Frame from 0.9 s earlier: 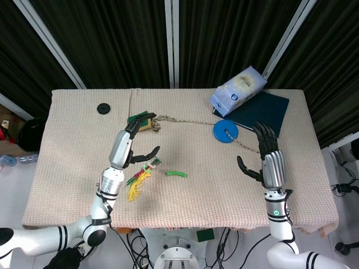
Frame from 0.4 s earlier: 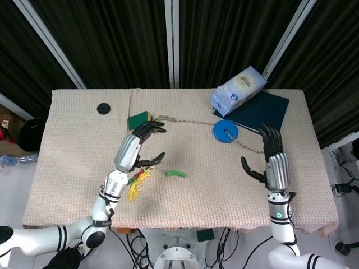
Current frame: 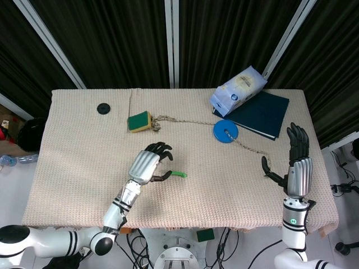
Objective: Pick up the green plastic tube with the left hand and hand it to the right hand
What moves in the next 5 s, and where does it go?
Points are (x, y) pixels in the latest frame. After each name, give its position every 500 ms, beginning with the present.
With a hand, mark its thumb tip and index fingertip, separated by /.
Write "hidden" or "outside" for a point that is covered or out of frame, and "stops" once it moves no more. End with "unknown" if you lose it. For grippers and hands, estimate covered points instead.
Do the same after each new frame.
green plastic tube: (176, 174) (176, 174) (176, 174) (176, 173) (176, 173) (176, 174) (175, 174) (172, 165) (169, 156) stops
left robot hand: (171, 171)/(172, 160) (173, 178)/(174, 169) (173, 178)/(172, 171) (171, 176)/(170, 171) (170, 175)/(169, 171) (169, 175)/(169, 171) (170, 174)/(171, 170) (167, 165)/(167, 161) (165, 157)/(166, 154) (166, 156)/(168, 153) (168, 159)/(170, 155)
right robot hand: (264, 157)/(288, 128) (267, 158)/(292, 130) (268, 159)/(291, 131) (267, 160)/(290, 132) (266, 160)/(288, 132) (266, 161)/(286, 133) (257, 164)/(273, 137) (236, 173)/(247, 144) (209, 178)/(215, 146) (188, 175)/(191, 154) (180, 169)/(179, 152)

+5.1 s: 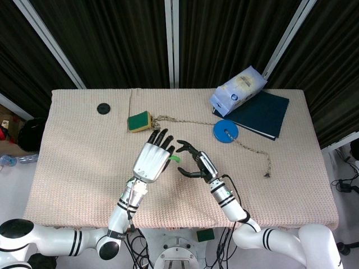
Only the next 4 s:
right robot hand: (178, 168)/(176, 151) (178, 164)/(177, 156) (178, 163)/(179, 159) (177, 164)/(177, 159) (177, 164)/(177, 159) (178, 163)/(178, 159) (181, 163)/(181, 159) (186, 162)/(187, 159) (191, 161)/(192, 158)

